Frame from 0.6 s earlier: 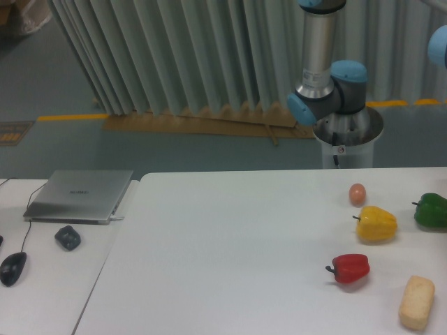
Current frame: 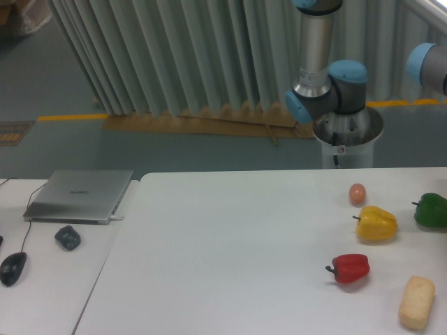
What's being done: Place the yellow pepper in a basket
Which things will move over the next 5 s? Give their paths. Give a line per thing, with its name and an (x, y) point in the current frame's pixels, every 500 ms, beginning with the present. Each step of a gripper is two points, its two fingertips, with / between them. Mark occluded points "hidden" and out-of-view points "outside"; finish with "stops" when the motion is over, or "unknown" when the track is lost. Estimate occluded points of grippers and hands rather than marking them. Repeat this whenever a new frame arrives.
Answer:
gripper: outside outside outside outside outside outside/(426, 196) (405, 227)/(379, 201) (377, 232)/(355, 205) (391, 231)/(369, 204) (386, 230)/(364, 203) (385, 234)/(364, 207)

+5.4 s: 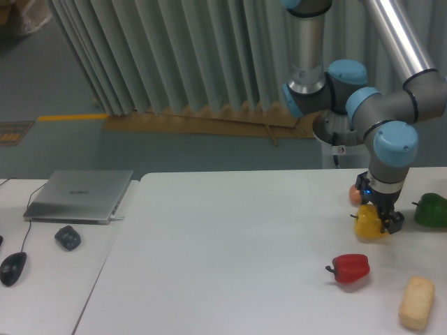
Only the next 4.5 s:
yellow bell pepper: (373, 222) (379, 217) (394, 193) hidden hidden hidden hidden hidden hidden hidden
gripper: (384, 235)/(363, 208) (382, 232)/(368, 214) (399, 203)/(383, 186) (442, 180)/(423, 163) outside outside outside outside outside outside

